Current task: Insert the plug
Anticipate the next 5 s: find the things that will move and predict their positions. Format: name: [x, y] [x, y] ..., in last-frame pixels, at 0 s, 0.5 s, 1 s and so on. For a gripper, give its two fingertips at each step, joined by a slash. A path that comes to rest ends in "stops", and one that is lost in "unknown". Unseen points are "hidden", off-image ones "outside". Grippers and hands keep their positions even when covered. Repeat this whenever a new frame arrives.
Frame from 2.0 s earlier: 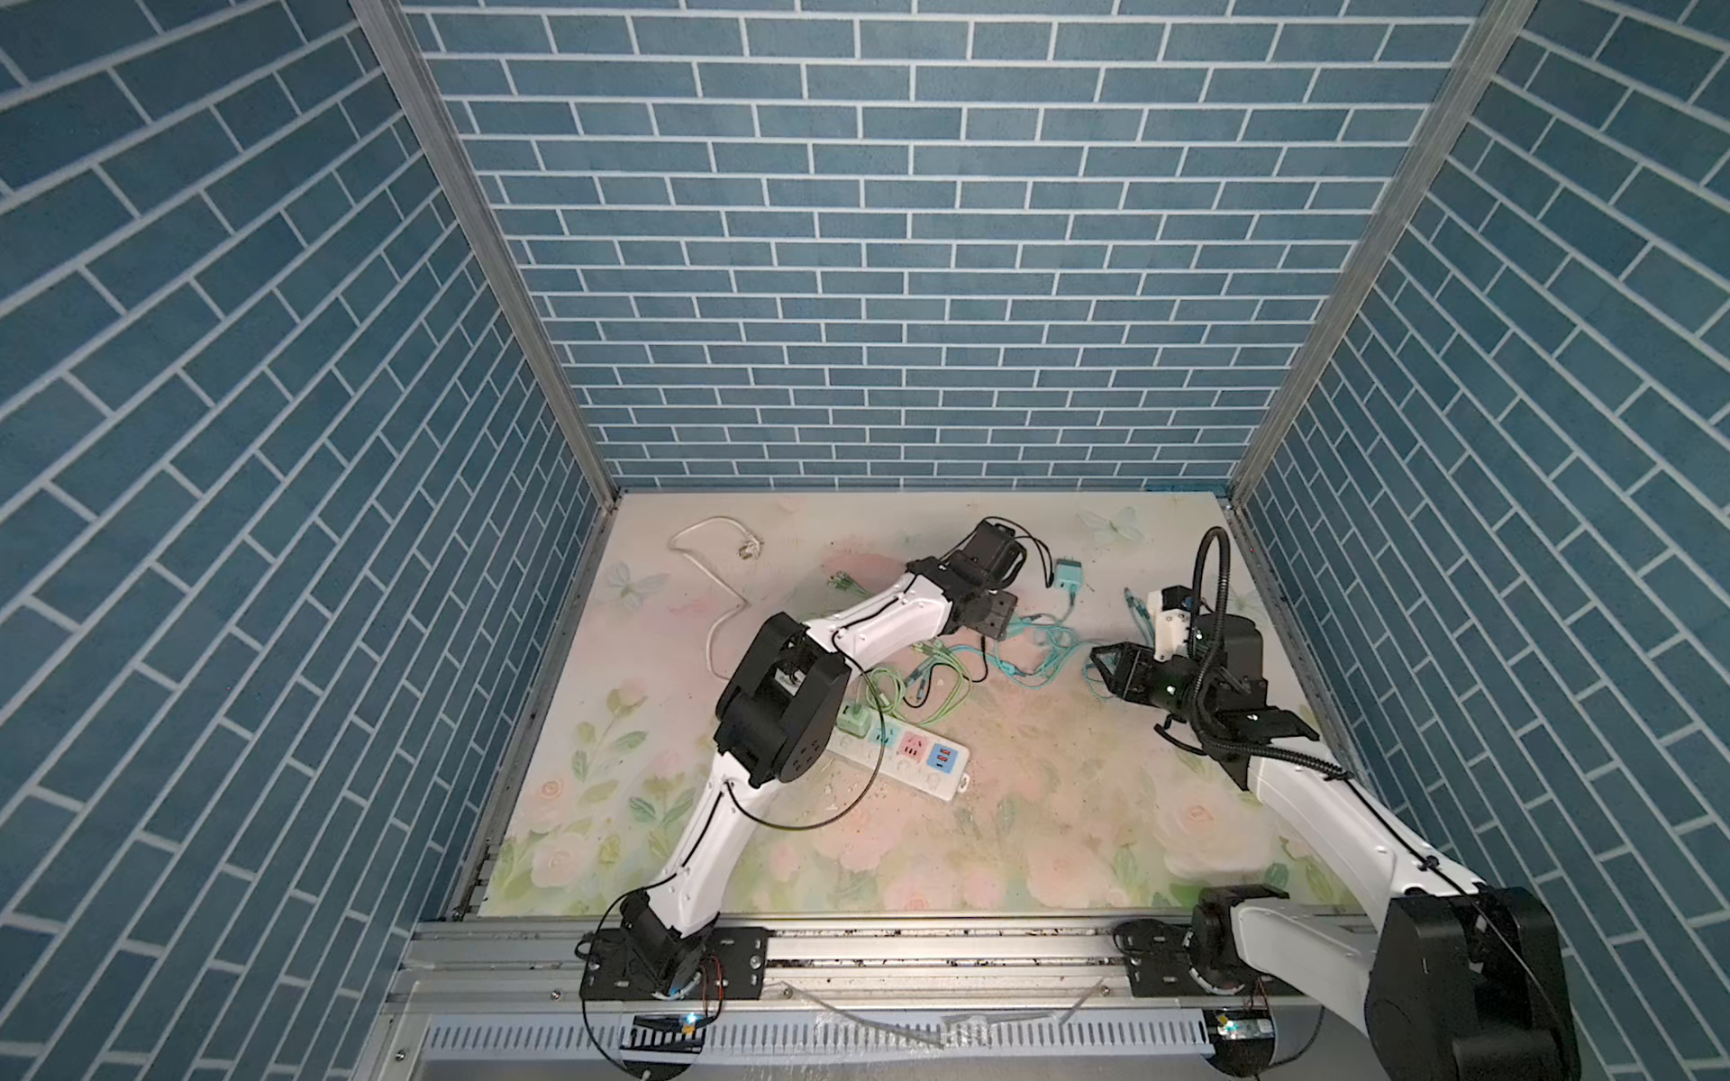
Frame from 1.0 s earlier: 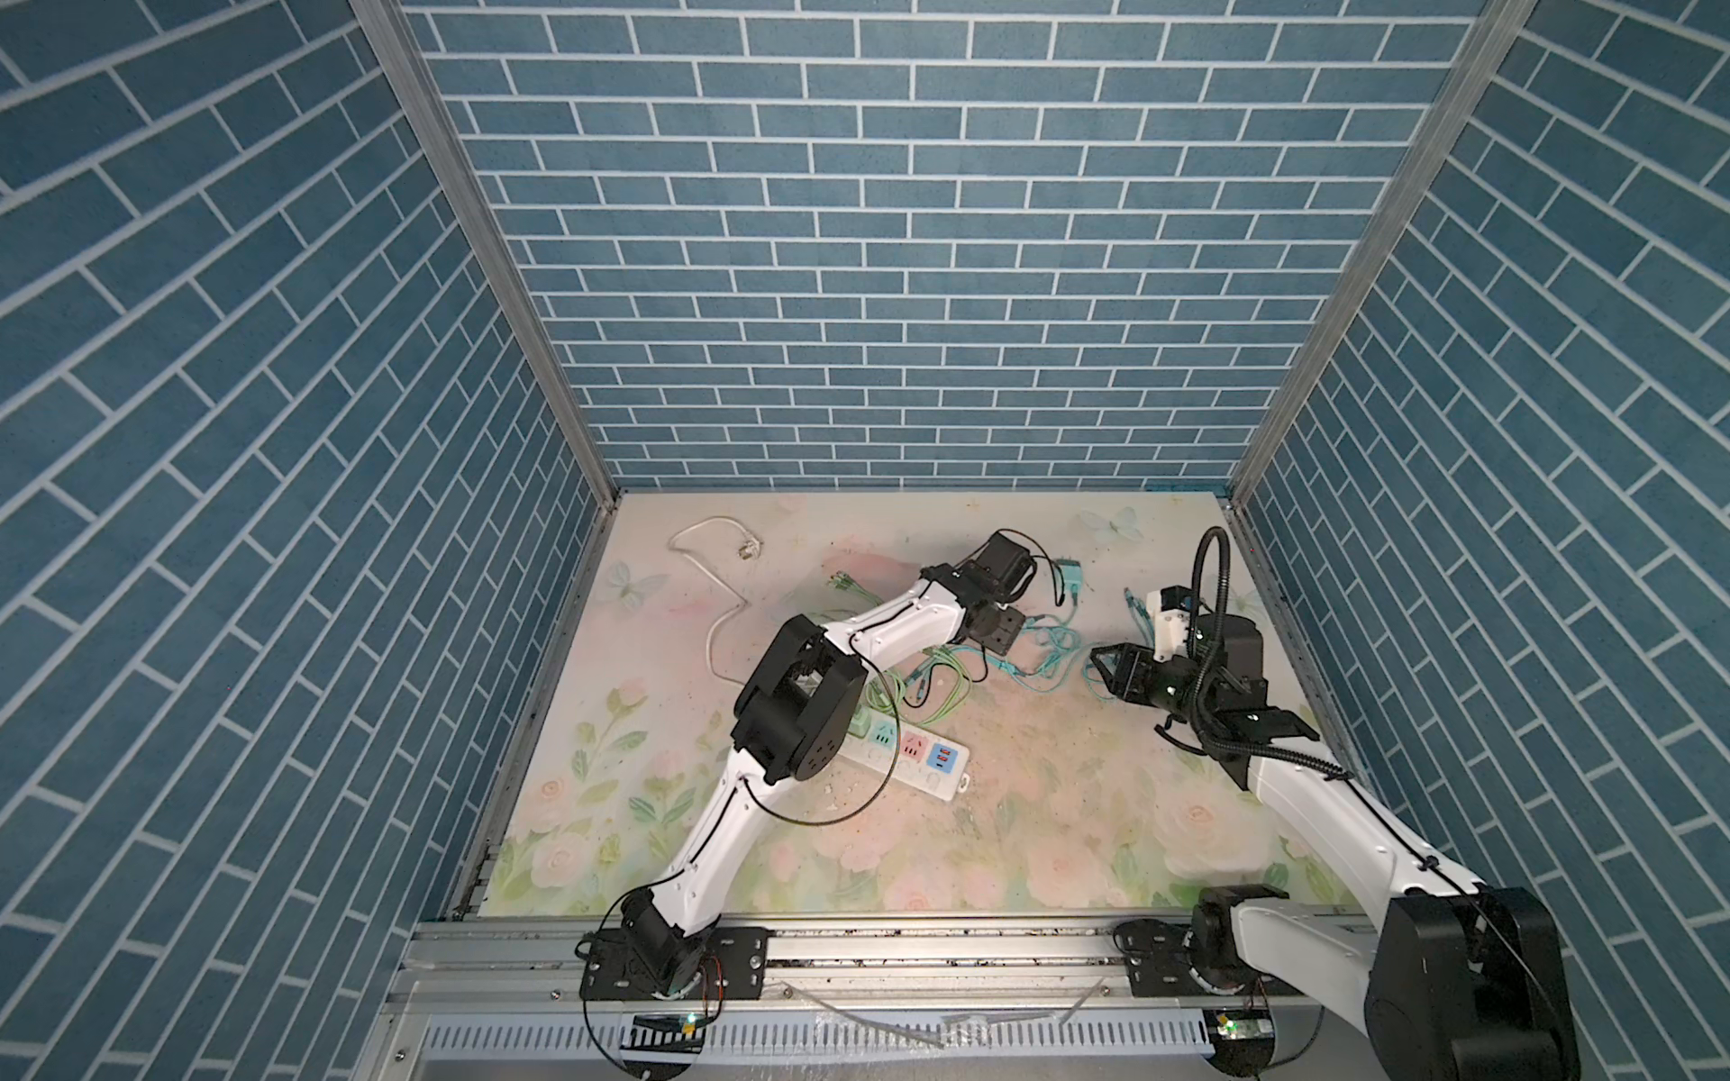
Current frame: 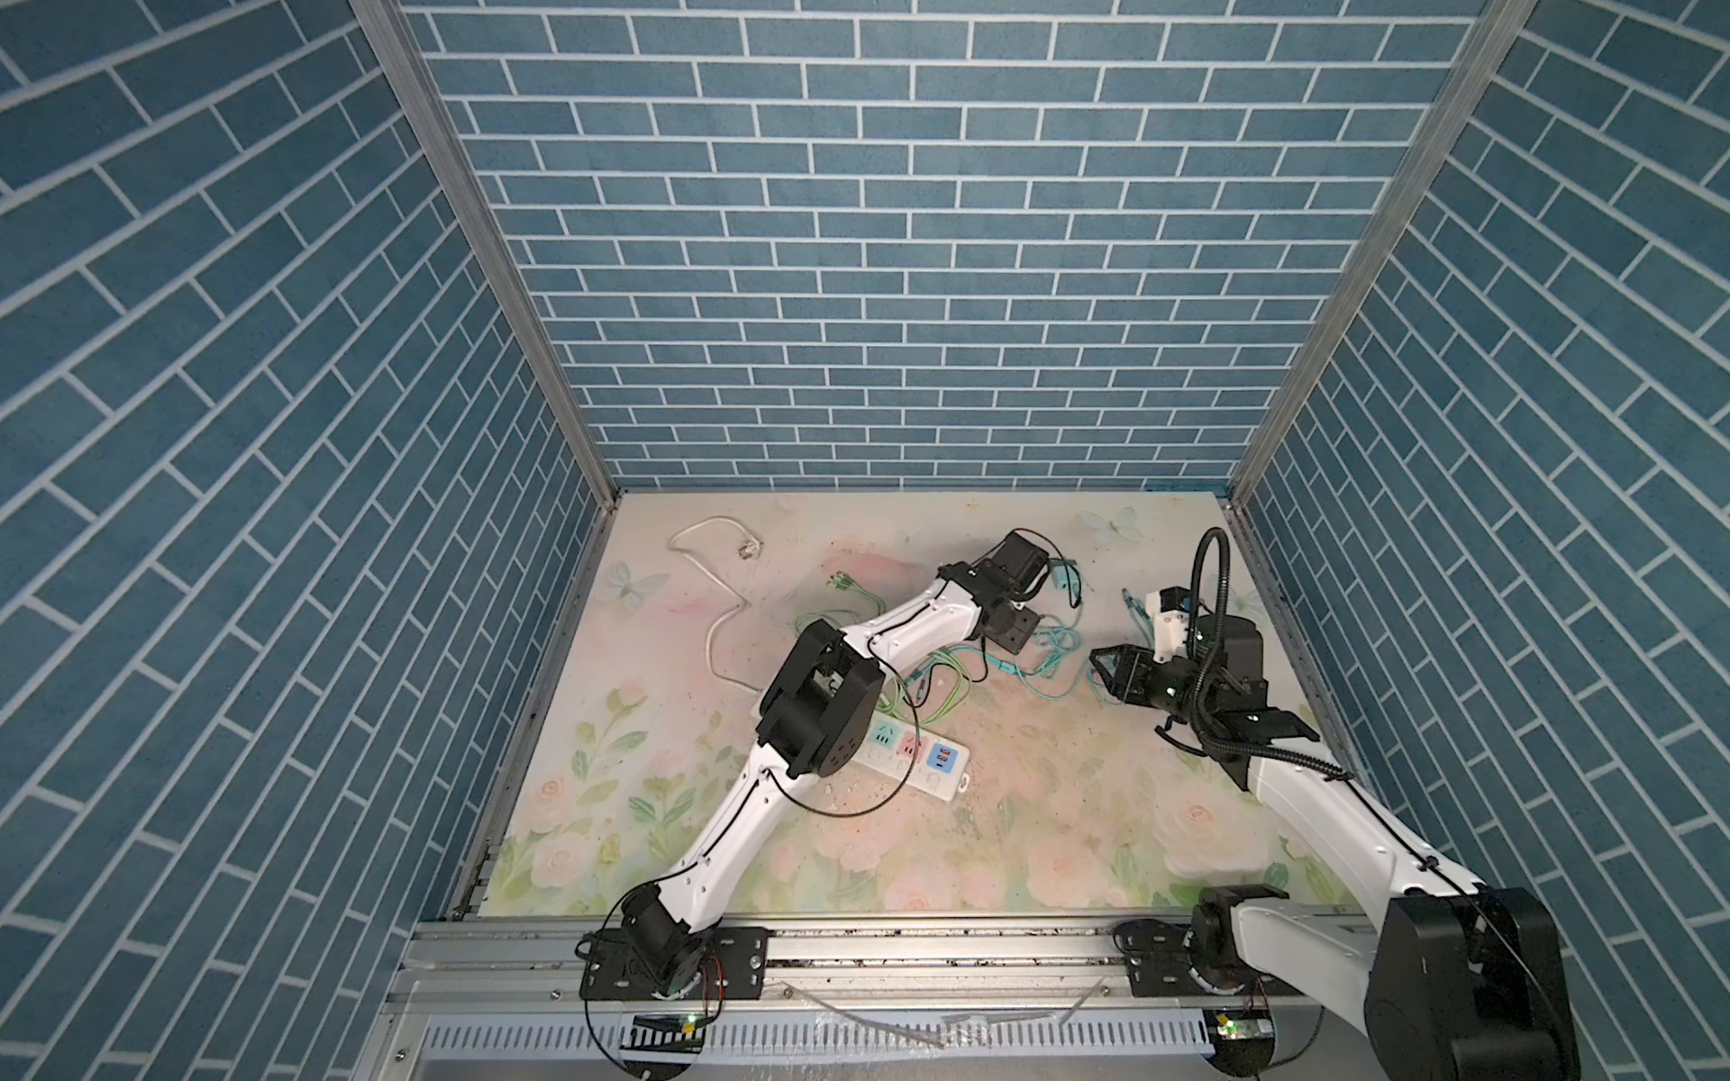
robot's left gripper: [992, 613]/[1023, 633] [998, 620]/[1020, 635] [991, 618]/[1012, 632] [976, 569]/[1001, 583] [969, 601]/[994, 616] stops
robot's right gripper: [1094, 654]/[1115, 659] [1094, 654]/[1115, 659] [1094, 658]/[1115, 663] [1085, 641]/[1104, 647] [1037, 603]/[1052, 605] [1004, 618]/[1022, 621] [997, 602]/[1015, 605] [988, 600]/[1006, 604] stops

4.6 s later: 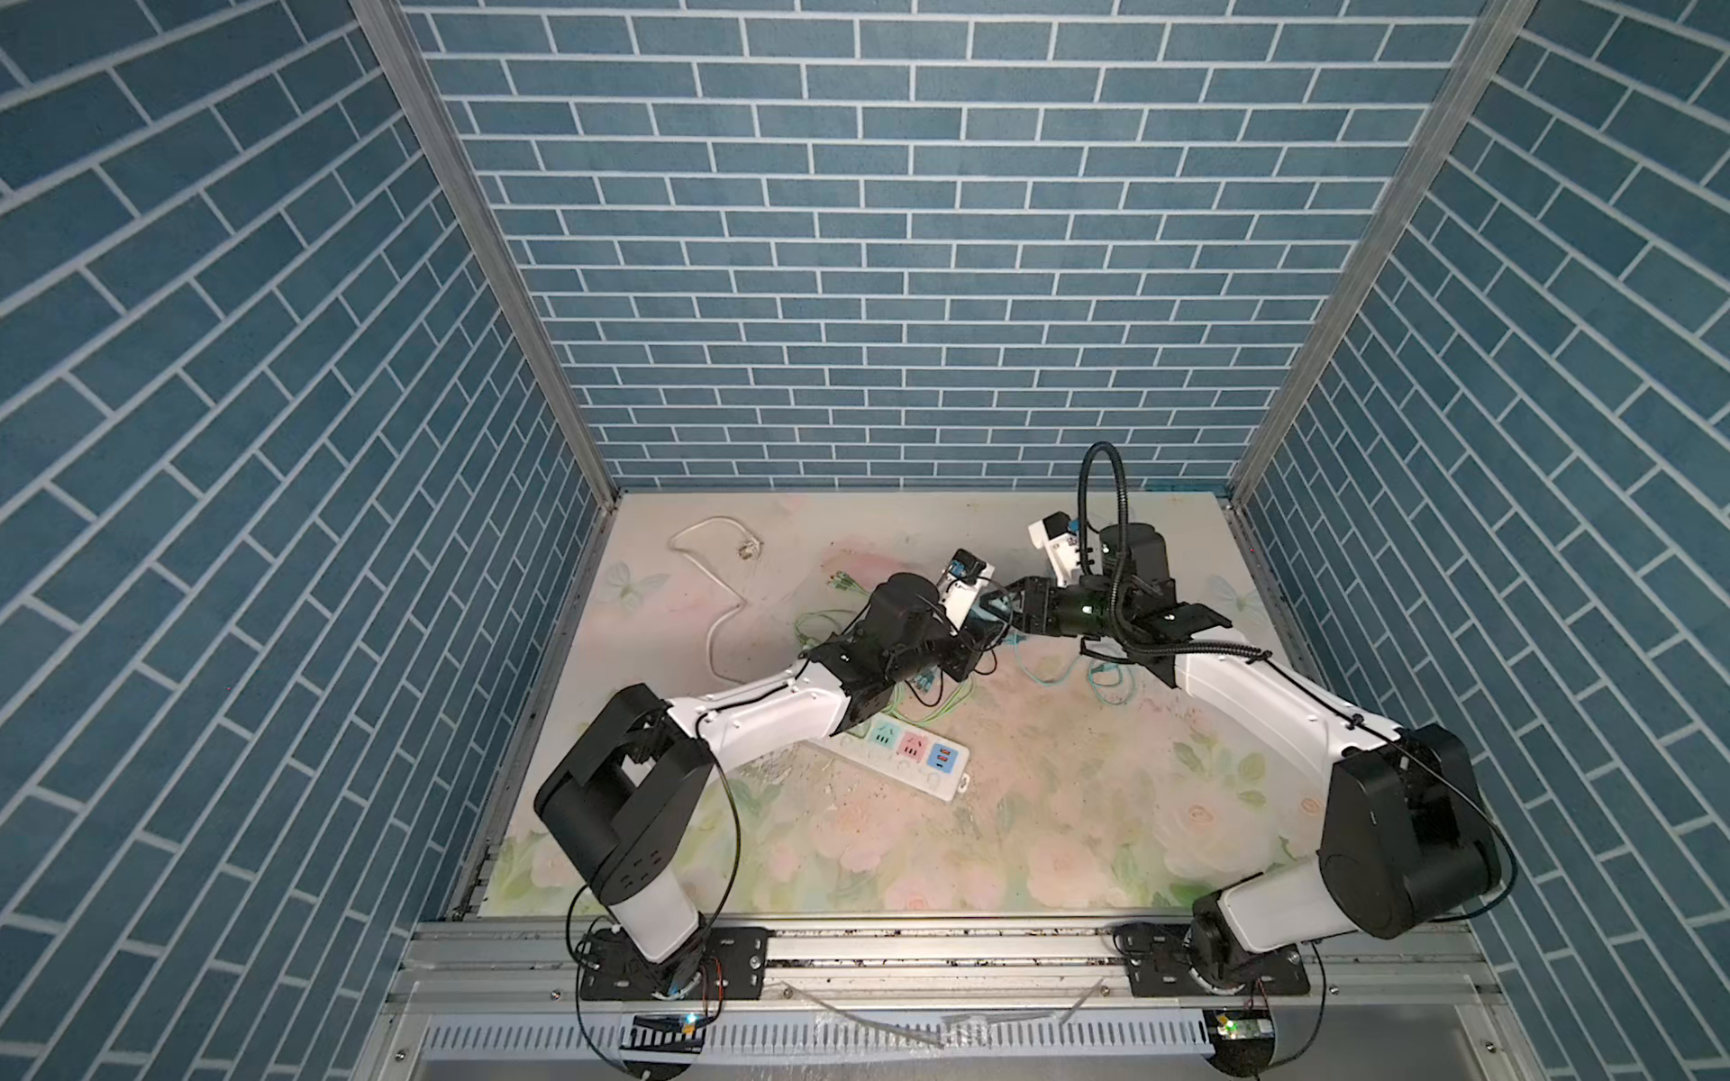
teal charger plug: [992, 605] [992, 604] [997, 607] [1008, 616] [963, 654] [917, 694] [886, 723] stops
robot's left gripper: [978, 609]/[1001, 626] [977, 607]/[1001, 625] [975, 603]/[1003, 623] [946, 586]/[996, 618] [833, 577]/[903, 592] [754, 643]/[831, 647] [712, 667]/[792, 664] [716, 666]/[795, 663] [723, 664]/[802, 662] stops
robot's right gripper: [981, 601]/[994, 604] [981, 600]/[992, 603] [982, 600]/[990, 602] [998, 611]/[1009, 611] [962, 647]/[972, 638] [904, 716]/[912, 703] [874, 726]/[881, 710] [868, 713]/[875, 697] [872, 722]/[879, 706] stops

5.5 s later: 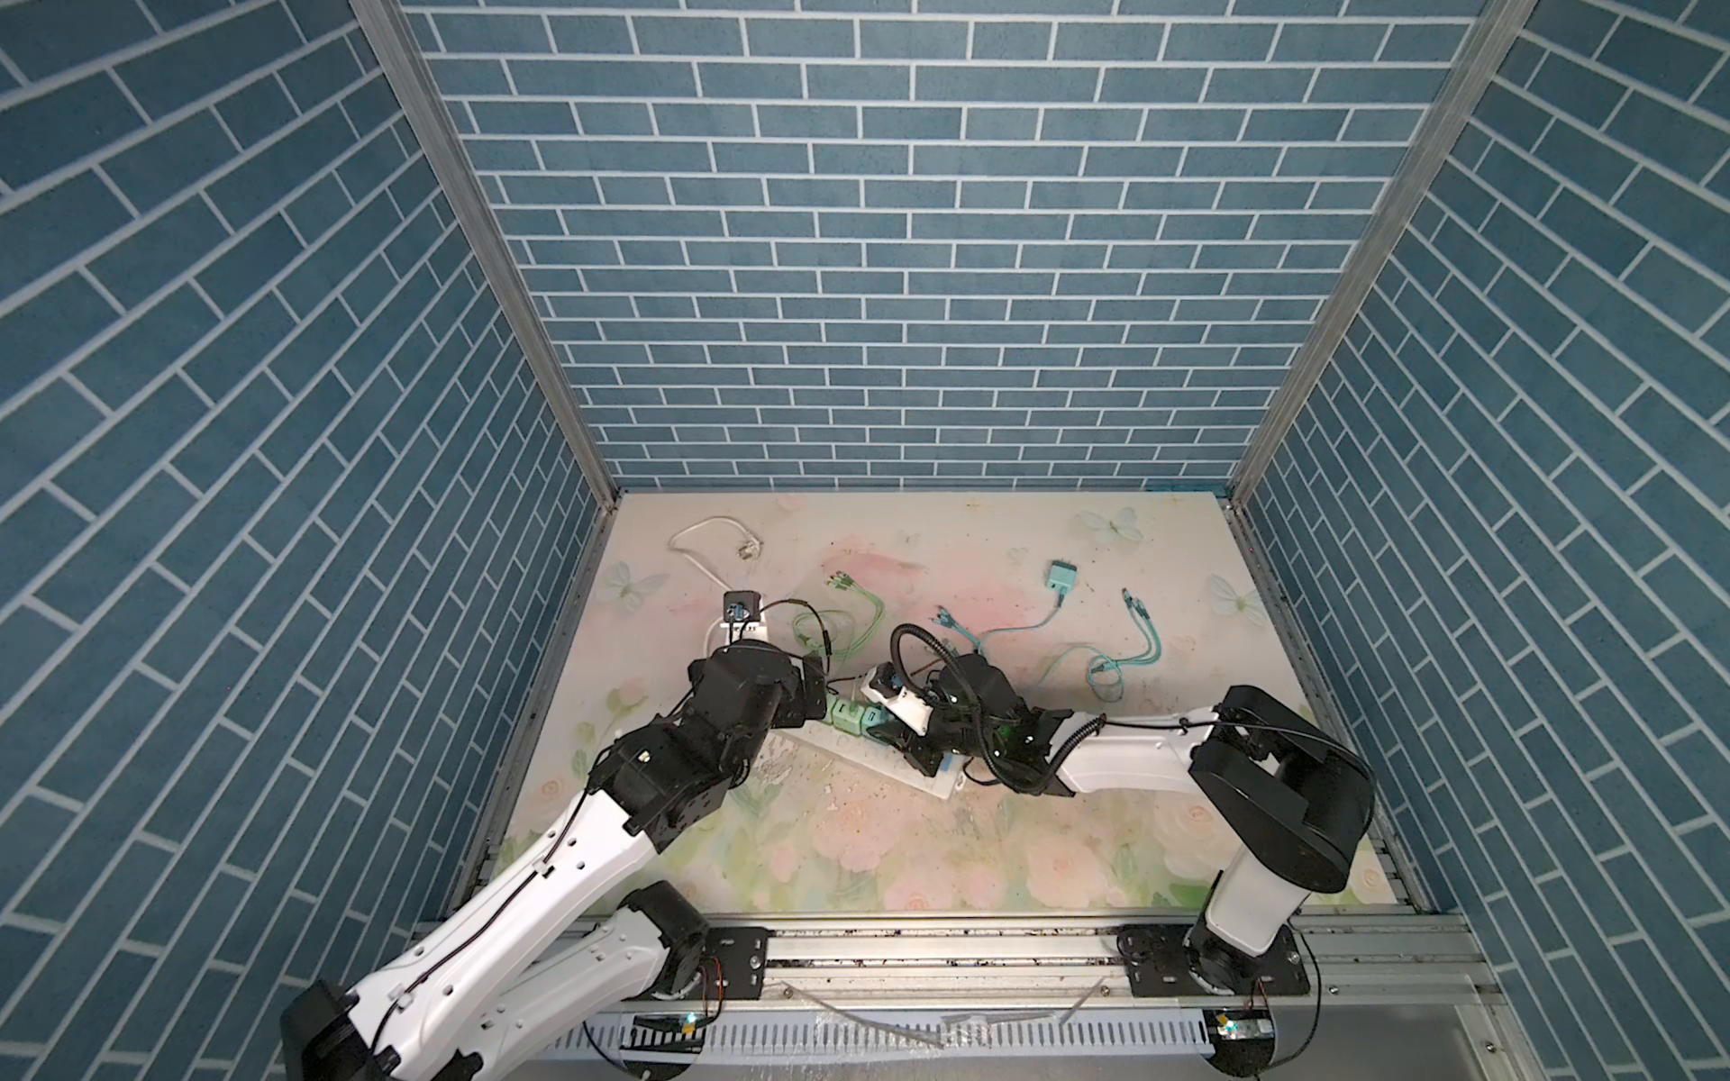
white power strip: [854, 735] [850, 738] [842, 737] [829, 732] stops
robot's left gripper: [739, 658]/[815, 657] [746, 654]/[822, 653] [751, 653]/[826, 653] [734, 647]/[812, 646] [724, 653]/[803, 650] [736, 656]/[814, 657] [744, 655]/[821, 658] [789, 626]/[862, 633] [912, 589]/[974, 611] [975, 578]/[1031, 601] [1007, 585]/[1061, 609]
robot's right gripper: [869, 730]/[877, 714] [866, 738]/[873, 722] [857, 739]/[864, 723] [841, 733]/[849, 717] [832, 729]/[840, 714] [839, 747]/[850, 725] [861, 772]/[872, 749] [902, 782]/[913, 759] [1045, 662]/[1065, 660] [1106, 639]/[1124, 650] [1095, 575]/[1107, 587]

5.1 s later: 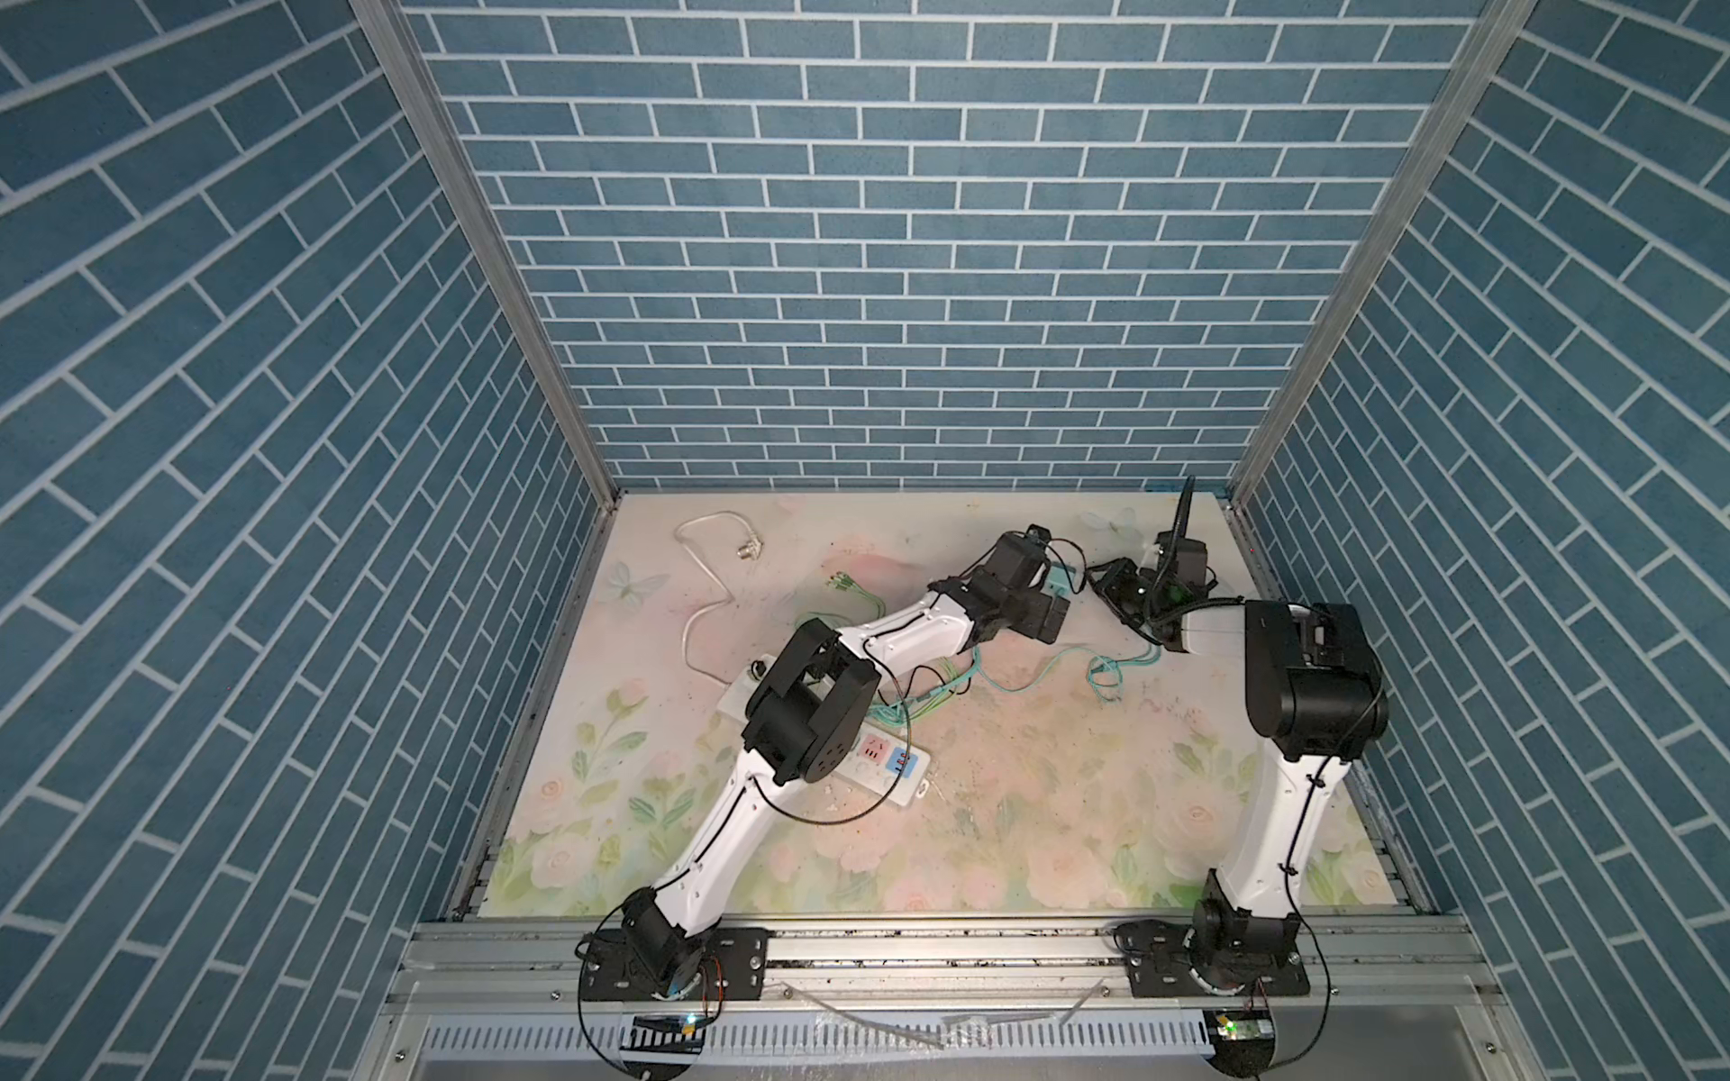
robot's left gripper: [1007, 586]/[1061, 610] [981, 613]/[1035, 638] [971, 607]/[1026, 631] [962, 617]/[1017, 641] [965, 607]/[1022, 627] [967, 612]/[1020, 623] [967, 603]/[1018, 606] [968, 616]/[1012, 613] [976, 605]/[1019, 599] stops
robot's right gripper: [1087, 570]/[1098, 582] [1075, 544]/[1083, 556] [1043, 554]/[1050, 565] [1018, 594]/[1022, 605] [1023, 615]/[1027, 627] [1058, 619]/[1069, 630] [1081, 638]/[1094, 649] [1091, 650]/[1105, 661] stops

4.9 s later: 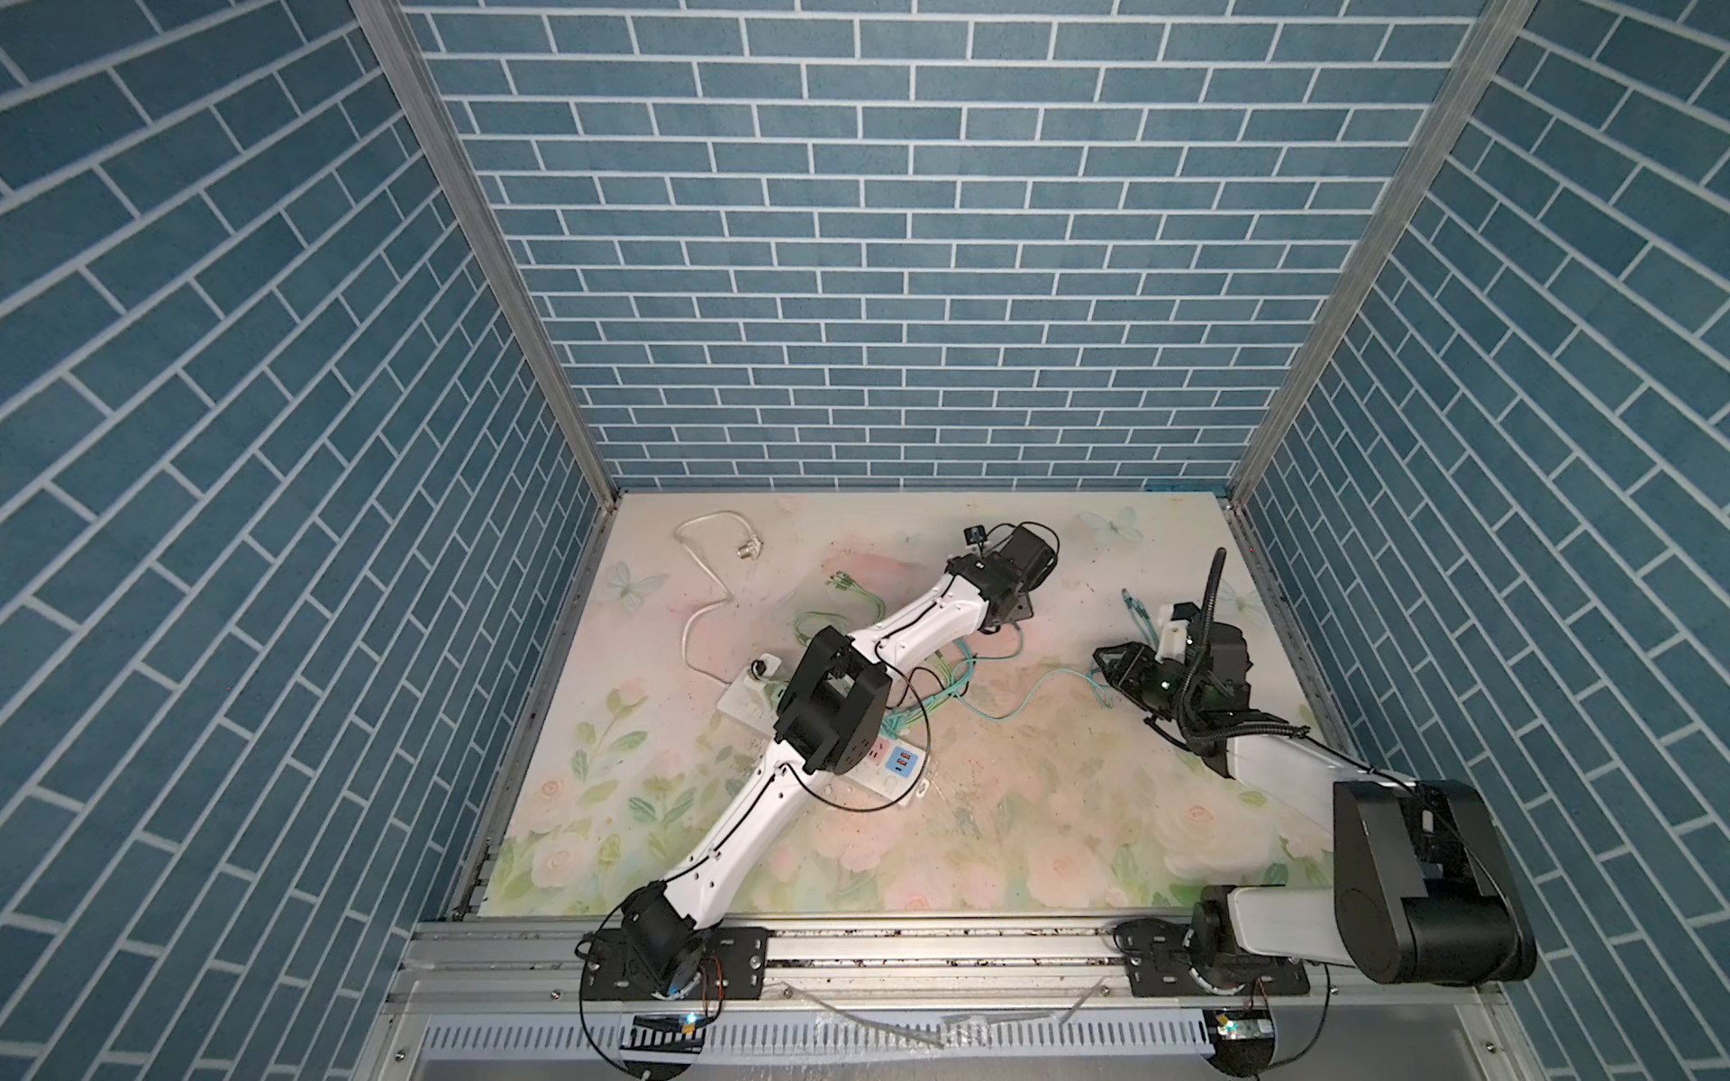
robot's left gripper: [971, 608]/[1010, 599] [966, 600]/[1003, 587] [971, 598]/[1002, 585] [972, 596]/[996, 586] [971, 591]/[994, 580] [965, 597]/[988, 586] [958, 575]/[981, 562] stops
robot's right gripper: [1098, 652]/[1110, 663] [1089, 658]/[1102, 668] [1089, 656]/[1102, 666] [1094, 656]/[1106, 666] [1093, 656]/[1106, 666] [1078, 638]/[1092, 645] [1037, 630]/[1053, 634] [999, 603]/[1015, 605] [985, 603]/[1002, 605] [976, 604]/[993, 607] [968, 592]/[985, 594]

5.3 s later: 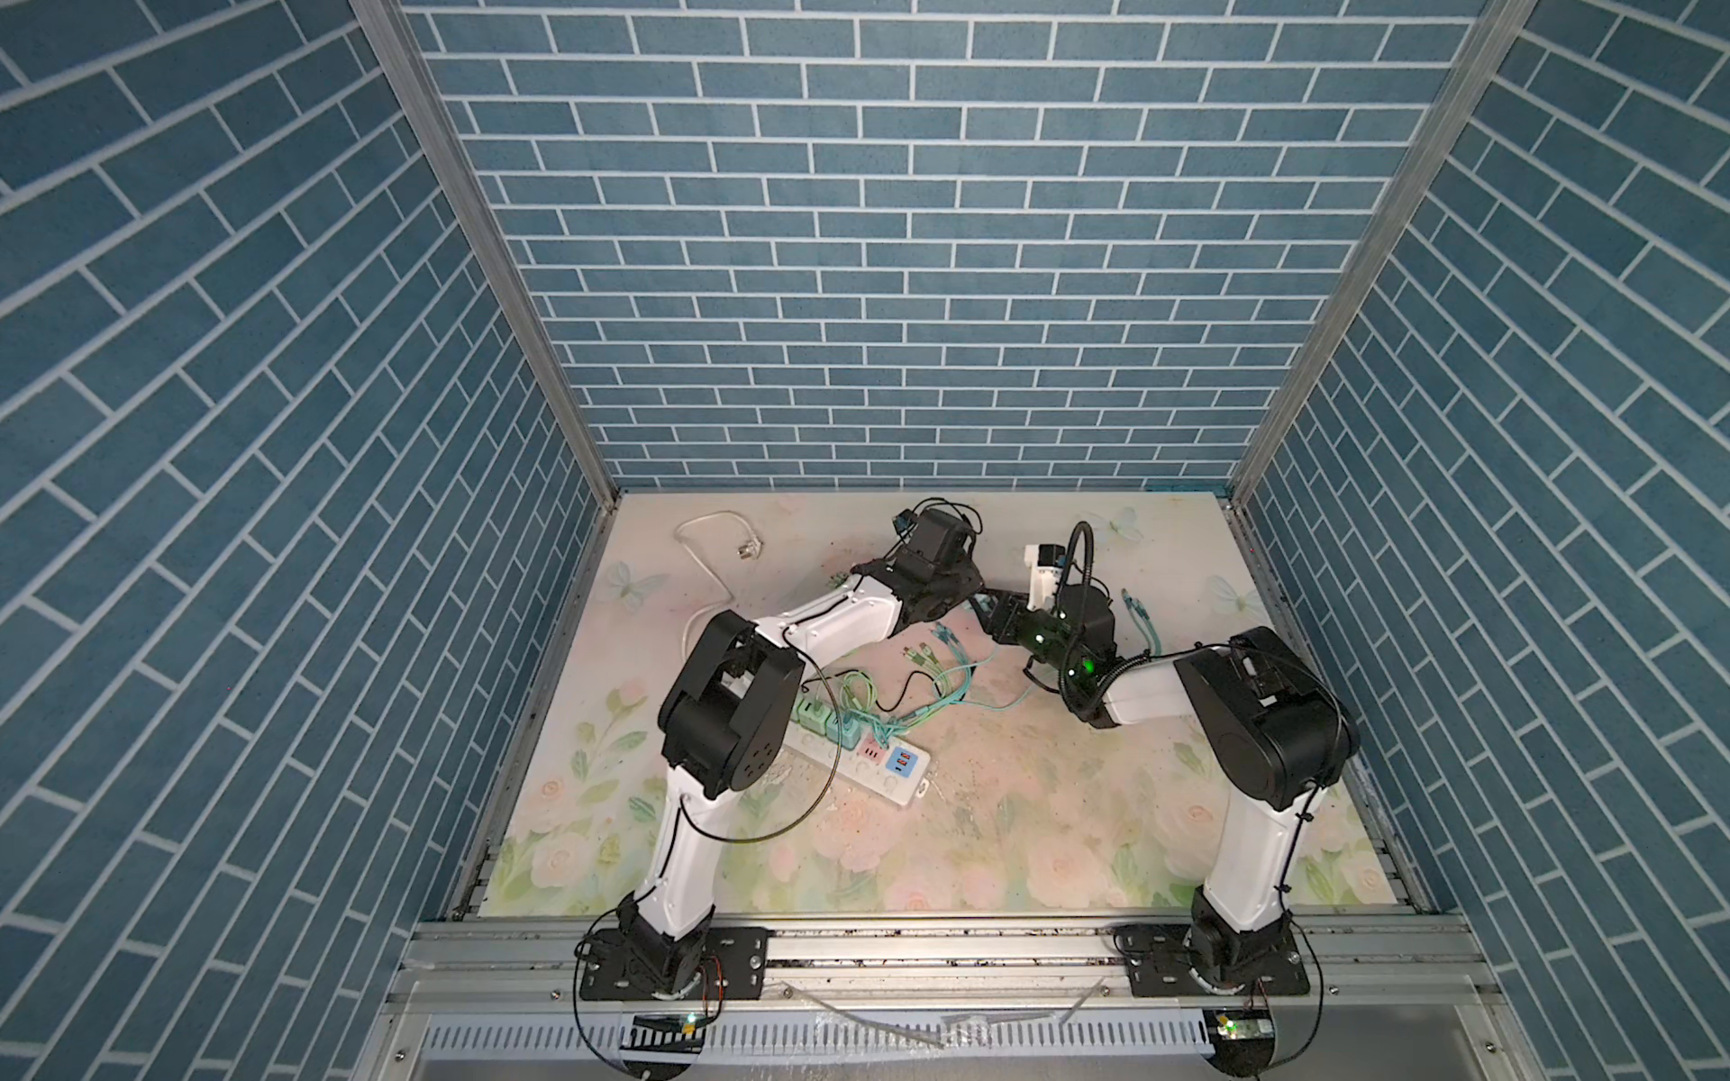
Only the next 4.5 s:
teal charger plug: [976, 597] [975, 597] [973, 597] [973, 602] [973, 598] [1001, 617] [1023, 640] [987, 680] [951, 719] [906, 755]
robot's left gripper: [954, 585]/[975, 571] [955, 583]/[976, 569] [955, 581]/[976, 566] [952, 587]/[972, 572] [928, 582]/[958, 559] [879, 543]/[926, 529] [799, 561]/[863, 558] [734, 605]/[806, 600] [711, 648]/[783, 640] [706, 656]/[779, 648]
robot's right gripper: [968, 590]/[983, 593] [964, 597]/[978, 599] [964, 593]/[975, 595] [964, 598]/[974, 601] [970, 605]/[980, 607] [1000, 632]/[1013, 631] [1033, 642]/[1048, 637] [1000, 688]/[1014, 678] [957, 736]/[967, 721] [916, 778]/[924, 762]

